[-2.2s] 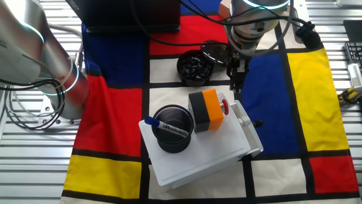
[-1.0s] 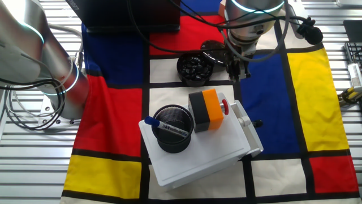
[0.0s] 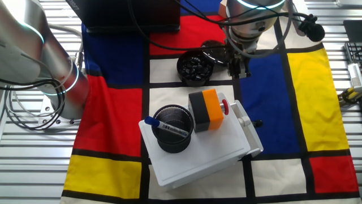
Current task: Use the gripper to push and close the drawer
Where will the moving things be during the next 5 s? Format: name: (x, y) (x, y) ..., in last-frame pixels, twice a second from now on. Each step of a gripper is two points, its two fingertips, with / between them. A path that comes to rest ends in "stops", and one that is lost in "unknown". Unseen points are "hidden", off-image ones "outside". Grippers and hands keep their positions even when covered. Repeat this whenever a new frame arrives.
gripper: (231, 74)/(231, 74) (236, 74)/(236, 74) (268, 68)/(268, 68) (266, 80)/(266, 80) (266, 88)/(266, 88) (265, 93)/(265, 93) (260, 98)/(260, 98) (258, 101)/(258, 101) (254, 104)/(254, 104) (252, 104)/(252, 104) (250, 105)/(250, 105)

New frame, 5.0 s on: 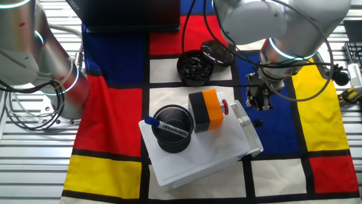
white drawer with black knob: (248, 129) (248, 129) (248, 129) (248, 129) (248, 129) (248, 128) (246, 128) (245, 129) (243, 129) (242, 130) (240, 131)
gripper: (250, 105)/(250, 105) (246, 106)/(246, 106) (244, 107)/(244, 107) (244, 107)/(244, 107) (243, 107)/(243, 107) (242, 107)/(242, 107) (240, 107)/(240, 107) (238, 107)/(238, 107) (237, 108)/(237, 108) (234, 108)/(234, 108) (232, 108)/(232, 108)

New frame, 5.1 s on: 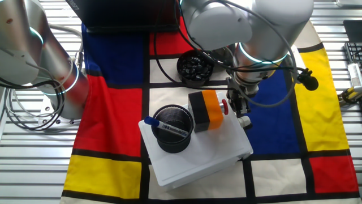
white drawer with black knob: (240, 131) (240, 131) (239, 131) (238, 132) (237, 132) (236, 133) (235, 133) (235, 133) (234, 134) stops
gripper: (232, 108)/(232, 108) (232, 108)/(232, 108) (231, 110)/(231, 110) (230, 111)/(230, 111) (229, 111)/(229, 111) (229, 111)/(229, 111) (227, 112)/(227, 112) (226, 112)/(226, 112) (225, 112)/(225, 112) (224, 112)/(224, 112) (222, 113)/(222, 113)

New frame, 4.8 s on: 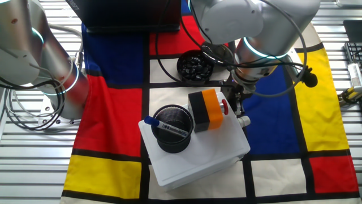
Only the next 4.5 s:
gripper: (222, 113)/(222, 113) (221, 113)/(221, 113) (221, 113)/(221, 113) (221, 114)/(221, 114) (220, 114)/(220, 114) (219, 114)/(219, 114) (219, 114)/(219, 114) (234, 111)/(234, 111) (251, 101)/(251, 101) (259, 96)/(259, 96)

